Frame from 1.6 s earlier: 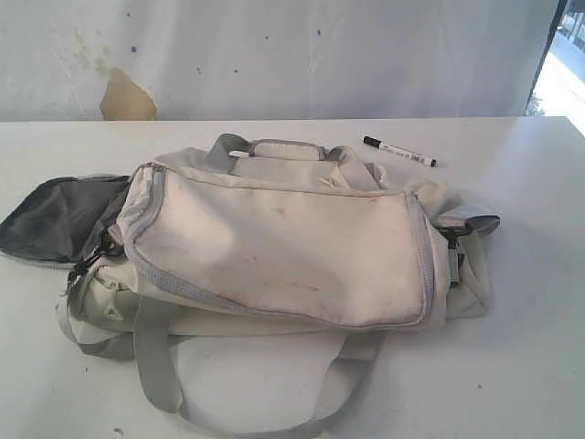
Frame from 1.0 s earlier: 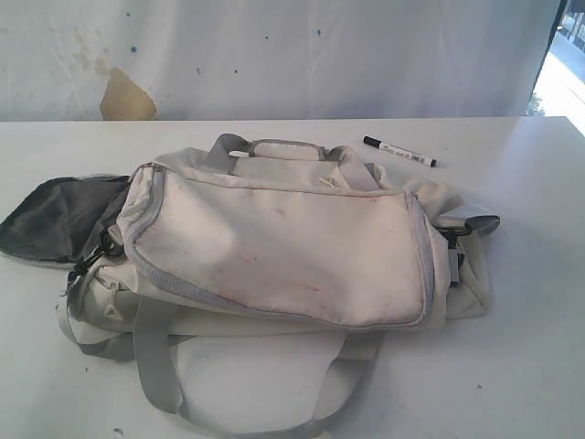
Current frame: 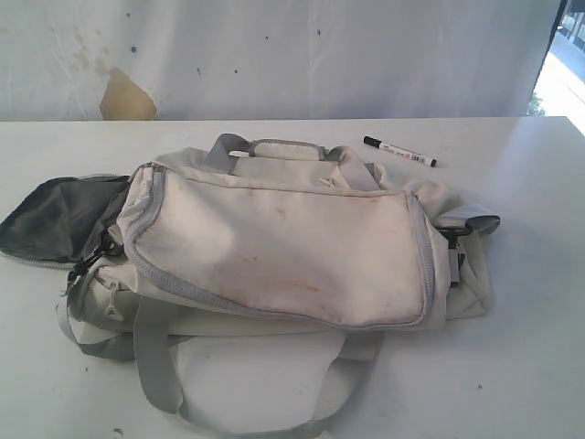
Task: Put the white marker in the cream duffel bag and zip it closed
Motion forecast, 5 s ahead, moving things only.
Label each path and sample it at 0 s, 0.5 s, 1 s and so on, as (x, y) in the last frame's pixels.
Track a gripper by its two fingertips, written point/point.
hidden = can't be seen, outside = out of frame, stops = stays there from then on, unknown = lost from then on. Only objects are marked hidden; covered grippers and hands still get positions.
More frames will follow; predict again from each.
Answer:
cream duffel bag: (272, 244) (272, 244) (272, 244) (272, 244) (272, 244) (272, 244) (272, 244) (272, 244) (272, 244) (272, 247) (272, 256)
robot's left gripper: outside outside outside outside outside (29, 141)/(82, 148) (107, 163)/(126, 187) (123, 159)/(138, 186) (152, 181)/(153, 183) (147, 161)/(148, 162) (137, 164)/(138, 164)
robot's right gripper: outside outside outside (577, 187)/outside (442, 164)/(476, 173) (373, 159)/(401, 166) (360, 170)/(387, 176) (361, 170)/(388, 174) (362, 169)/(389, 173) (349, 163)/(374, 167) (264, 148)/(284, 154)

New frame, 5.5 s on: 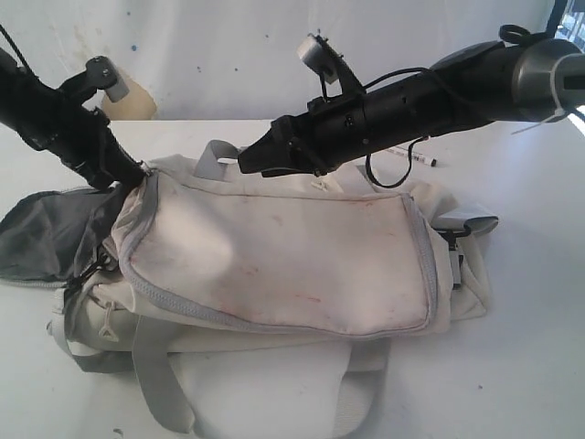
robot's left gripper: (142, 179)/(144, 181) (141, 176)/(144, 184) (131, 164)/(131, 165) (144, 162)/(144, 163) (141, 164)/(150, 179) (147, 158)/(154, 169) (120, 165)/(120, 166) (117, 186)/(118, 186) (117, 186)/(118, 187) (117, 189)/(118, 189) (119, 190)/(121, 191)
robot's right gripper: (237, 165)/(258, 169) (238, 165)/(259, 169) (241, 162)/(262, 166) (243, 160)/(265, 164) (240, 163)/(261, 167) (240, 163)/(261, 167) (244, 157)/(267, 162) (202, 161)/(227, 163) (168, 180)/(189, 158) (154, 191)/(175, 164) (150, 202)/(164, 184)

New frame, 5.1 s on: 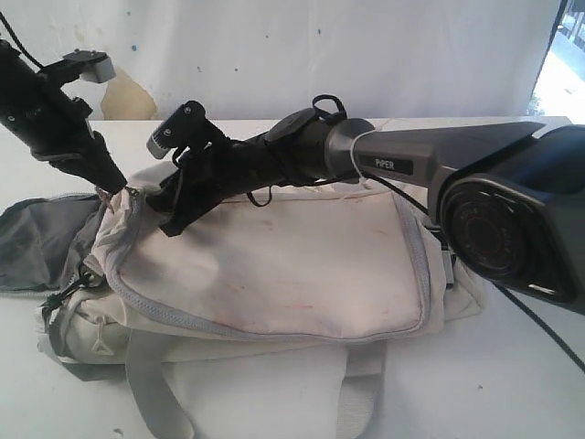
robot's left gripper: (119, 190)/(121, 191) (119, 189)/(120, 189) (106, 215)/(107, 216) (108, 253)/(110, 253) (141, 331)/(143, 330) (134, 343)/(164, 332) (81, 276)/(132, 253) (87, 271)/(133, 236) (110, 269)/(144, 233) (123, 261)/(155, 224) (125, 260)/(157, 223)
robot's right gripper: (149, 205)/(161, 190) (158, 188)/(160, 187) (159, 163)/(160, 162) (178, 165)/(180, 164) (177, 174)/(178, 174) (159, 186)/(185, 184) (237, 184)/(269, 177) (261, 213)/(285, 204) (225, 270)/(251, 254) (152, 316)/(184, 301) (103, 360)/(156, 344)

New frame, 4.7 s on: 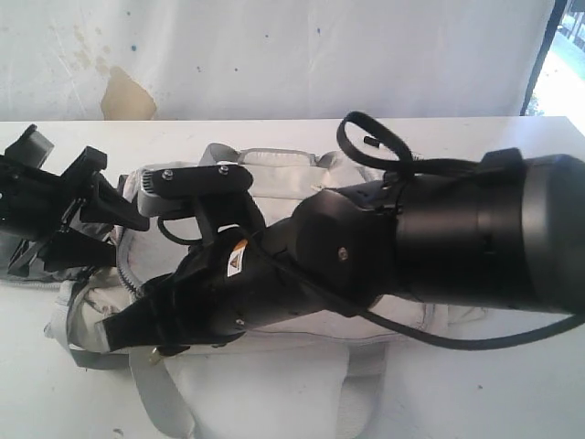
robot's left gripper: (125, 261)/(157, 224) (125, 260)/(157, 223) (126, 260)/(157, 223) (126, 259)/(158, 222) (126, 260)/(157, 224) (126, 270)/(160, 236) (135, 277)/(147, 266) (128, 269)/(130, 266) stops
robot's right gripper: (134, 330)/(182, 313) (106, 357)/(158, 342) (119, 350)/(167, 337) (123, 342)/(170, 329) (145, 340)/(148, 339) (135, 365)/(138, 364) (170, 343)/(173, 342) (186, 366)/(189, 366) (308, 346)/(311, 345) (417, 322)/(420, 321) (483, 310)/(485, 309)

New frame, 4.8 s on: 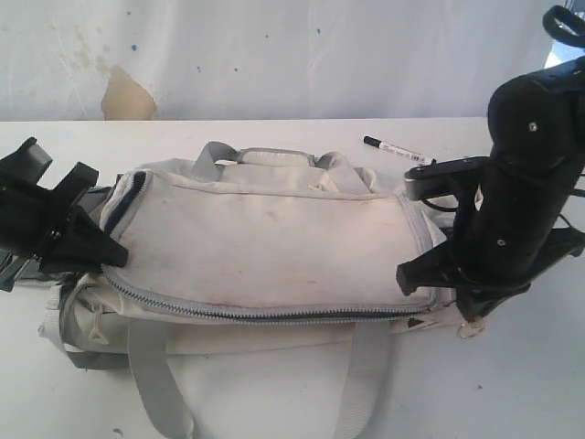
robot's left gripper: (127, 266)/(129, 264) (126, 266)/(128, 264) (126, 265)/(128, 263) (109, 280)/(144, 248) (76, 268)/(121, 239) (120, 283)/(149, 256) (116, 291)/(147, 264) (126, 282)/(151, 256) (168, 228)/(169, 227) (171, 130)/(171, 129) (178, 101)/(178, 100)
robot's right gripper: (467, 314)/(470, 314) (482, 303)/(485, 302) (445, 314)/(492, 302) (425, 315)/(474, 303) (422, 311)/(469, 299) (418, 304)/(466, 291) (418, 303)/(466, 291) (417, 301)/(464, 289) (416, 296)/(461, 285) (411, 283)/(456, 279) (398, 228)/(442, 225)

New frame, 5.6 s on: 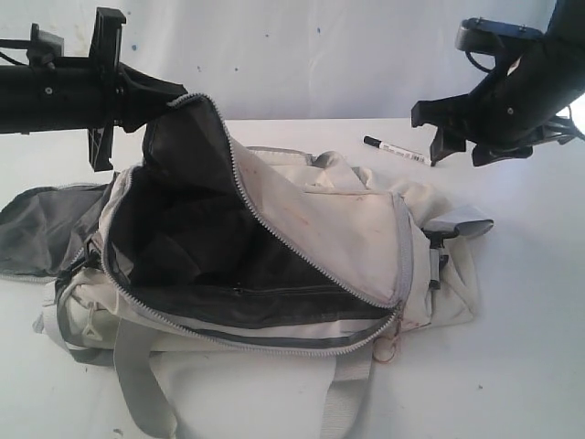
white marker: (399, 152) (399, 152) (399, 152) (399, 152) (402, 153) (415, 157) (425, 121) (450, 109) (419, 155) (372, 214) (341, 253)
robot's right gripper: (433, 156)/(474, 161) (432, 144)/(462, 147) (420, 135)/(446, 137) (406, 144)/(429, 142) (407, 154)/(430, 151) (423, 169)/(432, 168) (432, 129)/(441, 129) (457, 114)/(468, 114) (476, 153)/(490, 153) (435, 240)/(449, 238) (329, 279)/(341, 274)

